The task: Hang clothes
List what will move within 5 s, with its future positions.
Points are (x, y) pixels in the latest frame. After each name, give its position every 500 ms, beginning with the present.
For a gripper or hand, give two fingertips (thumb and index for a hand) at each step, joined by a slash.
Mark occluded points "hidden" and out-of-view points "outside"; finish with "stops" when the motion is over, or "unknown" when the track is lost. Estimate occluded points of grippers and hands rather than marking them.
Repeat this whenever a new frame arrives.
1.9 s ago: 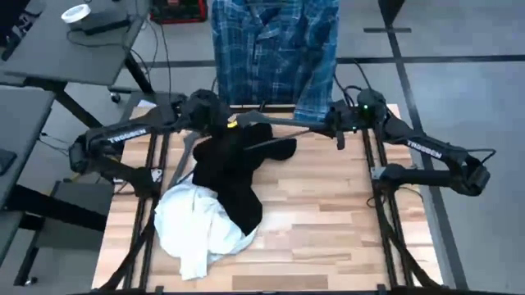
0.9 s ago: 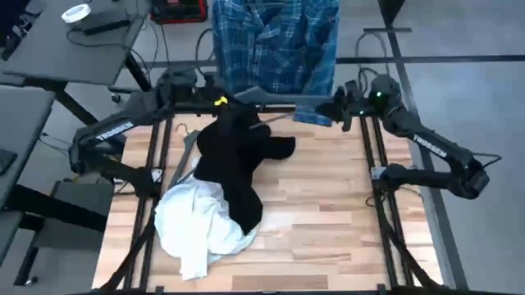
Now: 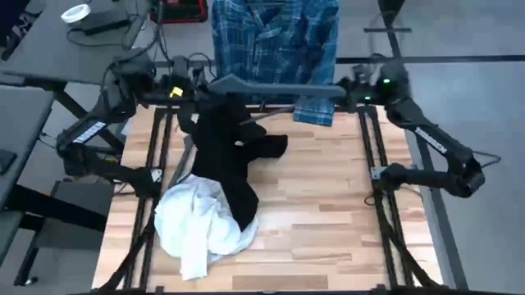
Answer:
black t-shirt: (230, 157) (240, 156) (244, 156) (245, 156) (241, 159) (241, 159) (241, 160) (241, 158) (240, 156) (242, 153) (254, 151)
gray hanger: (254, 104) (272, 110) (279, 111) (279, 113) (275, 116) (266, 121) (258, 124) (256, 118) (259, 112) (262, 109) (266, 112)
robot's left gripper: (232, 95)/(231, 98) (254, 104)/(254, 107) (260, 104)/(259, 106) (261, 106)/(260, 108) (257, 114)/(257, 116) (244, 125)/(245, 127) (230, 128)/(231, 130) (232, 116)/(234, 118) (229, 116)/(231, 118) (240, 104)/(241, 105) (247, 111)/(248, 113)
robot's right gripper: (319, 94)/(318, 89) (274, 113)/(271, 109) (266, 128)/(264, 122) (261, 129)/(261, 126) (286, 102)/(286, 102) (307, 88)/(307, 88) (307, 88)/(307, 88) (308, 88)/(308, 88) (306, 81)/(306, 81) (288, 106)/(288, 106) (304, 103)/(303, 90)

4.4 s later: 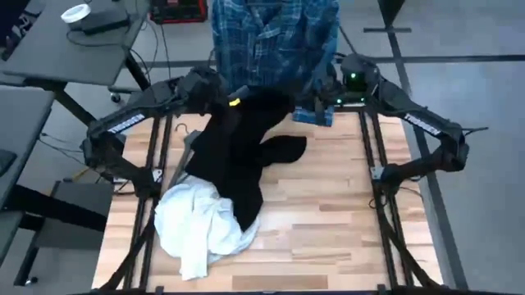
black t-shirt: (240, 154) (252, 151) (261, 149) (268, 148) (275, 146) (276, 137) (274, 126) stops
gray hanger: (261, 108) (266, 111) (270, 110) (275, 107) (280, 104) (281, 87) (278, 72) stops
robot's left gripper: (237, 104)/(238, 106) (246, 109)/(247, 111) (253, 118)/(253, 120) (255, 117)/(256, 120) (243, 124)/(245, 130) (238, 100)/(241, 107) (241, 56)/(246, 62) (243, 36)/(249, 42) (250, 33)/(256, 39) (251, 33)/(256, 39) (254, 46)/(254, 46)
robot's right gripper: (290, 102)/(290, 102) (297, 105)/(297, 95) (313, 116)/(312, 103) (313, 122)/(311, 114) (322, 105)/(321, 103) (326, 88)/(326, 87) (321, 81)/(322, 80) (321, 81)/(321, 80) (320, 81)/(320, 79) (320, 81)/(320, 79) (319, 86)/(319, 84)

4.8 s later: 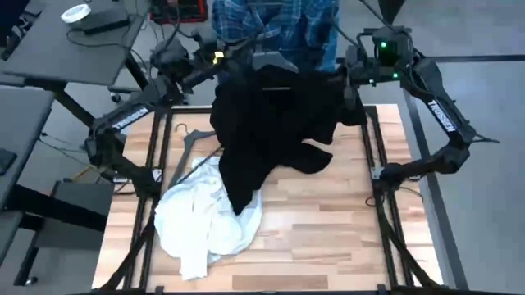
robot's left gripper: (254, 36)/(254, 37) (251, 50)/(251, 50) (229, 84)/(232, 90) (222, 86)/(227, 92) (233, 81)/(238, 86) (235, 82)/(235, 82) (206, 70)/(206, 70) (214, 79)/(215, 79) (226, 86)/(229, 92) (233, 81)/(236, 86) (224, 74)/(231, 83)

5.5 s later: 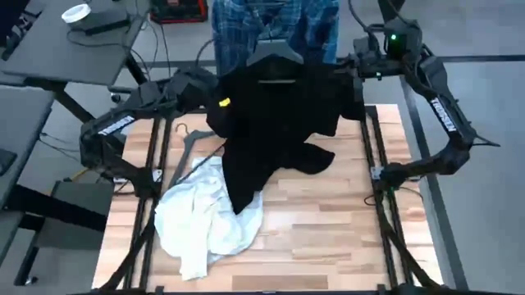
black t-shirt: (275, 120) (275, 119) (275, 119) (273, 105) (268, 81) (267, 71) (269, 68) (270, 67) (270, 67) (269, 66) (290, 53)
gray hanger: (276, 62) (276, 61) (276, 61) (274, 44) (272, 17) (270, 5) (269, 4) (269, 3) (268, 3) (271, 1) hidden
blue plaid shirt: (275, 51) (275, 51) (275, 51) (275, 51) (275, 51) (275, 51) (275, 51) (275, 51) (275, 51) (275, 51) (288, 47)
hand on the right: outside outside outside outside (355, 267)/(369, 261) (364, 267)/(377, 259) (378, 266)/(391, 257) (362, 274)/(375, 264) (326, 287)/(338, 278) (308, 257)/(322, 247) (344, 203)/(358, 197)
robot's left gripper: (210, 82)/(219, 92) (218, 79)/(227, 86) (198, 76)/(198, 76) (193, 76)/(197, 79) (193, 71)/(199, 77) (193, 71)/(198, 78) (194, 70)/(199, 76) (204, 74)/(210, 80) (227, 89)/(231, 93) (227, 95)/(231, 100) (226, 99)/(229, 104)
robot's right gripper: (325, 73)/(325, 71) (325, 72)/(325, 70) (326, 72)/(326, 70) (323, 51)/(324, 50) (308, 28)/(309, 27) (300, 22)/(301, 21) (308, 18)/(313, 14) (337, 10)/(346, 5) (284, 94)/(289, 89) (278, 86)/(285, 84) (318, 27)/(328, 22)

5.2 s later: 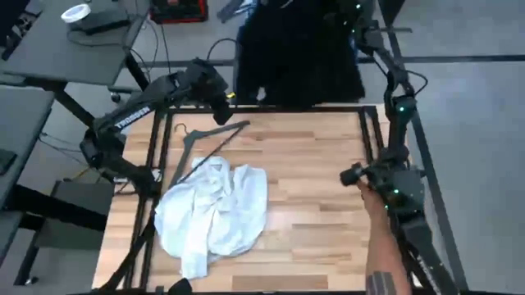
black t-shirt: (299, 48) (277, 43) (258, 46) (272, 48) (269, 48) (265, 48) (267, 48) (277, 48) (274, 48) stops
gray hanger: hidden (273, 1) (262, 2) (270, 2) stops
white shirt: (212, 213) (212, 213) (212, 213) (212, 213) (212, 213) (212, 213) (212, 213) (212, 213) (227, 210) (245, 206) (245, 206)
blue plaid shirt: (293, 46) (269, 44) (253, 48) (272, 50) (268, 50) (265, 50) (265, 50) (273, 50) (271, 50) stops
hand on the right: (358, 182)/(372, 177) (339, 234)/(354, 223) outside outside outside outside outside outside outside outside outside
robot's left gripper: (226, 98)/(230, 103) (225, 99)/(229, 104) (223, 116)/(227, 120) (216, 160)/(221, 164) (211, 189)/(215, 195) (214, 195)/(216, 203) (217, 199)/(219, 205) (206, 198)/(209, 205) (207, 193)/(210, 198) (214, 188)/(217, 193) (221, 186)/(224, 191)
robot's right gripper: (328, 4)/outside (304, 49)/(311, 47) (296, 64)/(300, 55) (313, 110)/(312, 98) (311, 135)/(309, 123) (299, 152)/(299, 139) (271, 191)/(274, 179) (248, 222)/(251, 211) (278, 215)/(282, 203) (311, 199)/(317, 188) (265, 191)/(271, 181)

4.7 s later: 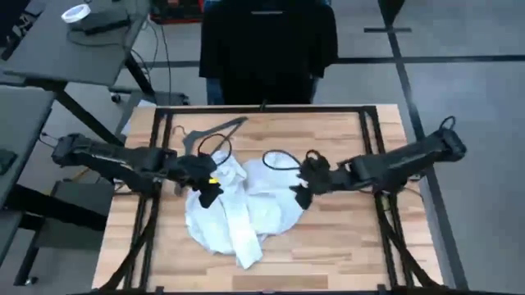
gray hanger: (203, 147) (203, 147) (211, 151) (223, 157) stops
white shirt: (245, 206) (245, 206) (260, 205) (283, 204) stops
robot's left gripper: (221, 186)/(223, 192) (221, 187)/(224, 192) (219, 190)/(222, 195) (219, 188)/(222, 193) (227, 178)/(230, 183) (237, 177)/(241, 182) (238, 183)/(242, 187) (243, 179)/(246, 183) (250, 163)/(254, 167) (262, 174)/(266, 177) (249, 188)/(249, 188)
robot's right gripper: (290, 187)/(296, 177) (254, 202)/(259, 192) (270, 209)/(276, 200) (303, 204)/(310, 194) (283, 183)/(290, 173) (274, 171)/(280, 163) (271, 177)/(276, 171) (266, 165)/(266, 165) (267, 160)/(267, 160) (268, 160)/(268, 160) (278, 159)/(278, 159)

